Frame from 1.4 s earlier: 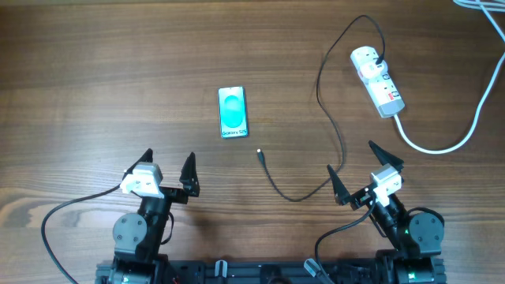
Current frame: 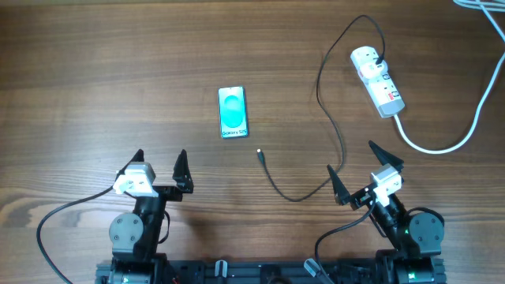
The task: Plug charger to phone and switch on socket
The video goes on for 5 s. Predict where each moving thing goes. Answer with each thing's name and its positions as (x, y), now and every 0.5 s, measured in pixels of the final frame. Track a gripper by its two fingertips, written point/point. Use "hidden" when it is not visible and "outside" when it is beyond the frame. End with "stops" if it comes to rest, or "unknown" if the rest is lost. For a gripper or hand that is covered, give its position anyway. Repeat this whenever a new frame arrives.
robot's left gripper: (143, 151)/(183, 151) (143, 151)/(183, 151) (143, 151)/(183, 151) (143, 151)/(183, 151) (143, 151)/(183, 151) (142, 151)/(182, 151) (141, 146)/(181, 148) (118, 141)/(166, 145) (137, 101)/(182, 90) (193, 98)/(193, 98) (204, 97)/(211, 95)

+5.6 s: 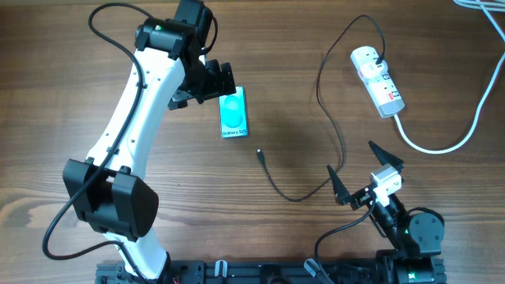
Galaxy phone with turquoise screen: (233, 112) (233, 112) (233, 112) (233, 112) (233, 112) (233, 112) (233, 112) (232, 115) (228, 127) stops
robot's left gripper: (189, 103)/(229, 93) (189, 103)/(229, 93) (193, 104)/(233, 95) (206, 109)/(244, 102) (216, 106)/(251, 99) (219, 114)/(253, 108) (217, 115)/(248, 110) (219, 118)/(243, 114) (213, 132)/(243, 128) (215, 126)/(245, 121) (216, 126)/(244, 121)

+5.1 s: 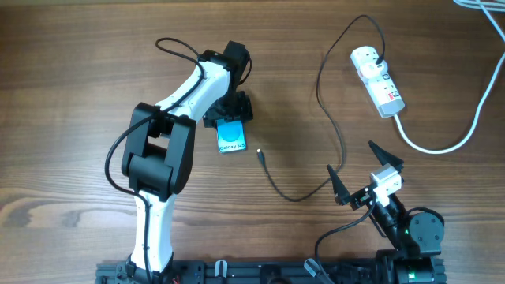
Galaxy phone with turquoise screen: (230, 126) (230, 126) (230, 126) (230, 126) (230, 126) (230, 126) (229, 126) (229, 126) (230, 126) (235, 127) (240, 128)
robot's left gripper: (217, 126)/(244, 121) (215, 125)/(247, 120) (214, 125)/(247, 120) (215, 125)/(247, 120) (214, 125)/(248, 120) (217, 126)/(243, 123) (219, 126)/(242, 122) (221, 125)/(242, 119) (221, 125)/(244, 119) (226, 126)/(248, 121) (230, 127)/(253, 122)
robot's right gripper: (330, 165)/(368, 143) (330, 165)/(368, 143) (332, 162)/(373, 139) (337, 160)/(373, 139) (335, 161)/(369, 142) (333, 163)/(367, 144) (345, 148)/(384, 135) (308, 111)/(326, 111) (245, 138)/(260, 136) (233, 135)/(247, 134) (239, 136)/(245, 136)

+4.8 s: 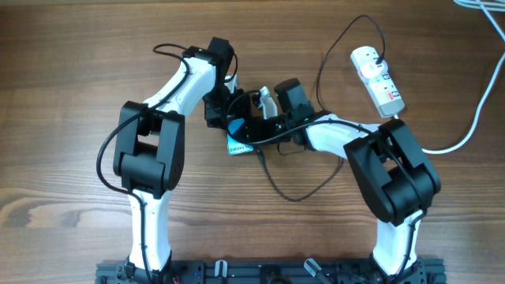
Galaxy phone with turquoise screen: (238, 129) (243, 127) (240, 115) (234, 106) (230, 103) (230, 97) (230, 95) (230, 94) (233, 95) (234, 98) (231, 108)
robot's left gripper: (230, 127)/(253, 122) (226, 127)/(259, 119) (242, 119)/(263, 107) (243, 99)/(245, 96) (243, 97)/(244, 93) (244, 94)/(245, 89) (235, 91)/(235, 87) (234, 89)/(234, 86) (240, 90)/(240, 86) (241, 89)/(241, 89) (241, 101)/(242, 101)
robot's right gripper: (235, 136)/(245, 135) (242, 135)/(243, 135) (242, 121)/(243, 122) (239, 114)/(239, 115) (234, 114)/(234, 114) (233, 108)/(234, 109) (234, 106)/(234, 107) (233, 106)/(234, 106) (234, 109)/(234, 109) (235, 110)/(236, 111) (237, 108)/(241, 115)

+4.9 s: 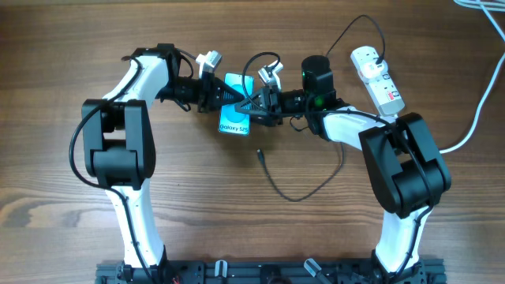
Galaxy phone with turquoise screen: (236, 104) (213, 125) (217, 125) (218, 129) (217, 128) (217, 127) (224, 110) (226, 96) (219, 101) stops
robot's left gripper: (243, 98)/(243, 98) (215, 123)/(216, 122) (215, 118)/(216, 117) (214, 125)/(221, 123) (217, 126)/(221, 125) (218, 125)/(219, 125) (229, 101)/(230, 101) (233, 95)/(233, 95) (227, 97)/(227, 97) stops
robot's right gripper: (236, 109)/(240, 116) (250, 120)/(257, 129) (258, 131)/(272, 138) (258, 131)/(272, 138) (258, 131)/(272, 138) (258, 131)/(272, 138) (283, 125)/(305, 127) (286, 148)/(313, 143) (276, 151)/(304, 144) (277, 143)/(290, 140) (261, 173)/(275, 164)

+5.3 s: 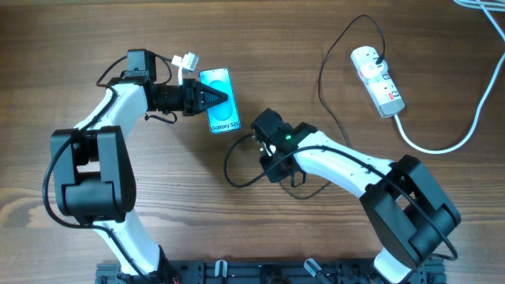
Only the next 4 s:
robot's right gripper: (274, 170)/(285, 165) (272, 160)/(287, 153) (273, 155)/(283, 150) (276, 154)/(282, 151) (278, 153)/(280, 152) (272, 155)/(284, 149) (273, 153)/(282, 148) (276, 152)/(277, 152) (274, 160)/(277, 159)

